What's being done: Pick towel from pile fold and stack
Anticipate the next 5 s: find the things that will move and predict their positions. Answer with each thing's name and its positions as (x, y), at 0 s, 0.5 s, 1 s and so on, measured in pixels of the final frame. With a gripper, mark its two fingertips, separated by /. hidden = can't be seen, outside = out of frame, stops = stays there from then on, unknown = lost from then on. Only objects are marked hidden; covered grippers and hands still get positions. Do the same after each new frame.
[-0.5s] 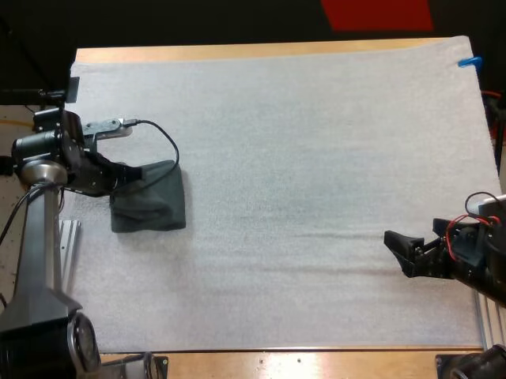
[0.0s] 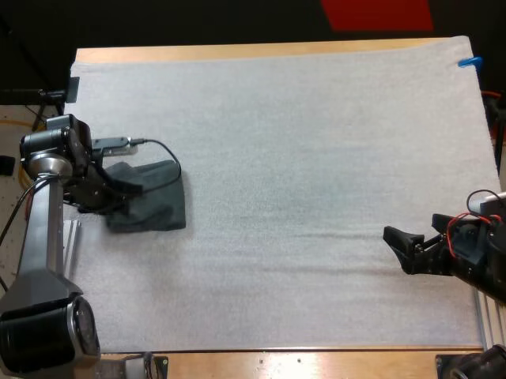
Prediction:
folded dark green towel: (134, 201) (128, 206) (121, 211) stops
robot's left gripper: (108, 202)/(129, 198) (72, 187)/(96, 185) (110, 190)/(131, 185) (103, 177)/(125, 172) (144, 157)/(170, 159) (94, 166)/(121, 165) (44, 208)/(78, 206) (19, 363)/(58, 359) (30, 376)/(67, 372) (73, 291)/(103, 289) (90, 277)/(118, 275)
robot's right gripper: (385, 235)/(431, 210) (385, 235)/(431, 210) (377, 244)/(418, 216) (367, 240)/(404, 207) (361, 226)/(398, 196) (422, 187)/(472, 169) (465, 190)/outside (480, 245)/outside (465, 258)/outside (454, 269)/outside (453, 274)/outside

